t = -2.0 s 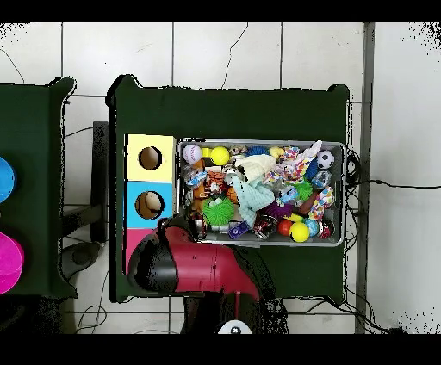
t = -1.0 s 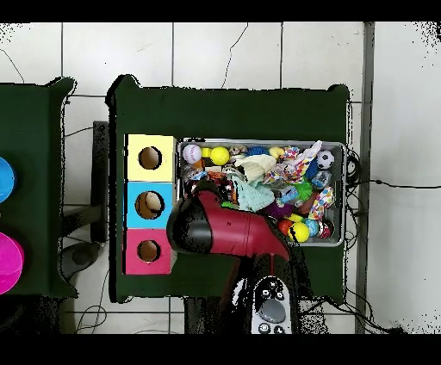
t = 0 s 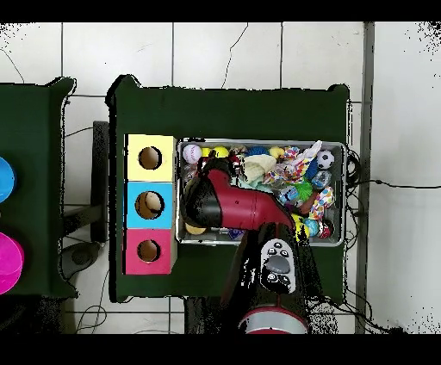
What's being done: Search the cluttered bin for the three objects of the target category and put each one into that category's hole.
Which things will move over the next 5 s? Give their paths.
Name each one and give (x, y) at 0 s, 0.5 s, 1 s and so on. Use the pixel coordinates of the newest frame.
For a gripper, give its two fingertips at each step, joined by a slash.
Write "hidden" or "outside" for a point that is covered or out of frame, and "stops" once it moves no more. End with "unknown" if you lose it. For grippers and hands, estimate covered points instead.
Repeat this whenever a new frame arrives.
gripper: (222, 151)/(236, 150) (223, 151)/(237, 151) (219, 152)/(232, 153) (211, 157)/(224, 157) (204, 167)/(217, 166) (206, 172)/(218, 170) (216, 173)/(229, 170) (223, 175)/(235, 173) (225, 171)/(238, 169) stops

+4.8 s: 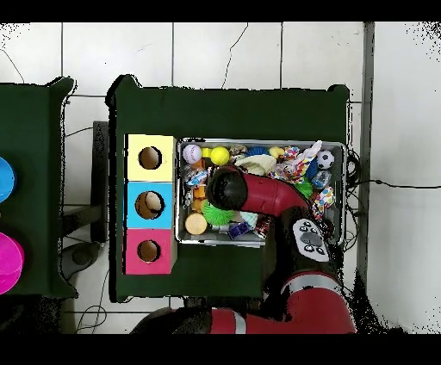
small plush tiger: hidden hidden hidden (214, 187) (211, 192) (207, 197) (202, 207) (191, 223) (184, 236) (178, 247) (152, 264)
gripper: (226, 169)/(239, 169) (225, 171)/(238, 172) (223, 175)/(236, 176) (218, 181)/(231, 182) (217, 192)/(217, 192) (217, 193)/(217, 193) (214, 198)/(214, 198) (201, 217)/(201, 217) (198, 227)/(198, 227) (191, 239)/(191, 239) (168, 256)/(168, 256)

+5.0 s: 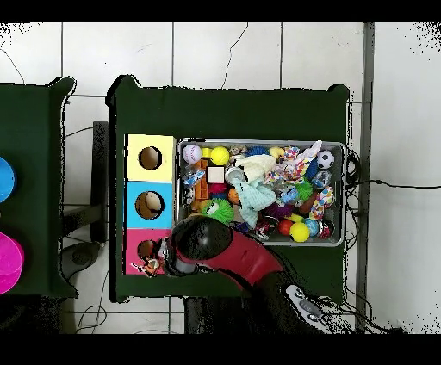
small plush tiger: (152, 264) (143, 277) (141, 279) (140, 277) (138, 275) (138, 272) (139, 272) (139, 272) (139, 271) (140, 272) (142, 275)
gripper: (168, 256)/(168, 256) (154, 272)/(154, 272) (157, 268)/(157, 268) (157, 266)/(157, 266) (153, 264)/(153, 264) (153, 262)/(153, 262) (153, 261)/(153, 261) (153, 261)/(153, 261) (153, 260)/(153, 260) (155, 261)/(155, 261) (157, 263)/(157, 263)

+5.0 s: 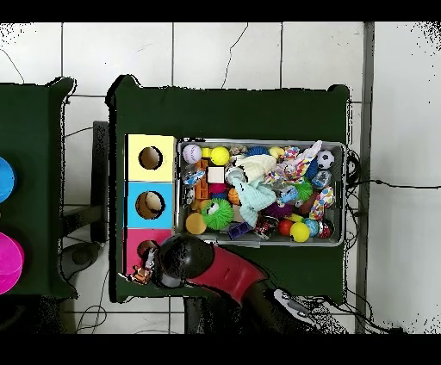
small plush tiger: (142, 275) (143, 274) (146, 272) (147, 271) (147, 271) (143, 272) (140, 270) (141, 265) (143, 255) stops
gripper: (157, 263)/(157, 263) (157, 262)/(157, 262) (160, 261)/(160, 261) (162, 260)/(162, 260) (161, 260)/(161, 260) (157, 262)/(157, 262) (154, 261)/(154, 261) (155, 255)/(155, 255) (157, 244)/(157, 244) (151, 237)/(162, 240) (148, 236)/(162, 238)

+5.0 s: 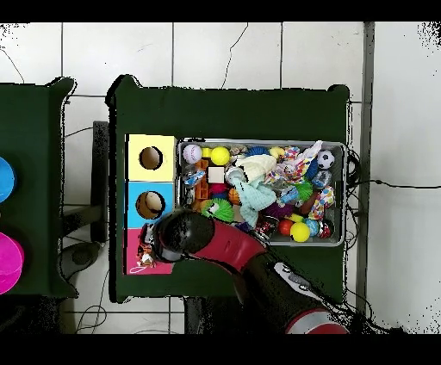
gripper: (148, 235)/(162, 238) (150, 233)/(164, 235) (157, 227)/(171, 229) (162, 219)/(177, 219) (173, 198)/(188, 198) (188, 177)/(204, 175) (202, 165)/(217, 162) (215, 158)/(229, 154) (225, 155)/(239, 152) (226, 165)/(240, 164) (217, 174)/(231, 174)

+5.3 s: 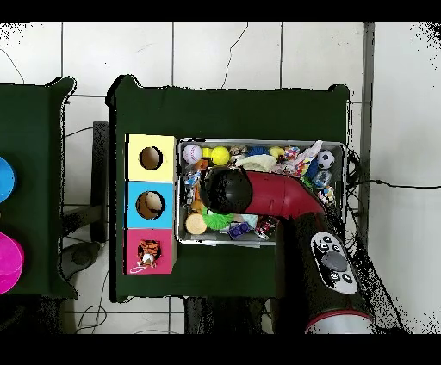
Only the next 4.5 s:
gripper: (217, 174)/(231, 174) (225, 163)/(239, 162) (235, 144)/(250, 143) (244, 127)/(259, 125) (256, 113)/(271, 111) (276, 116)/(291, 115) (284, 126)/(299, 125) (282, 131)/(296, 130) (272, 136)/(286, 135) (265, 134)/(278, 133)

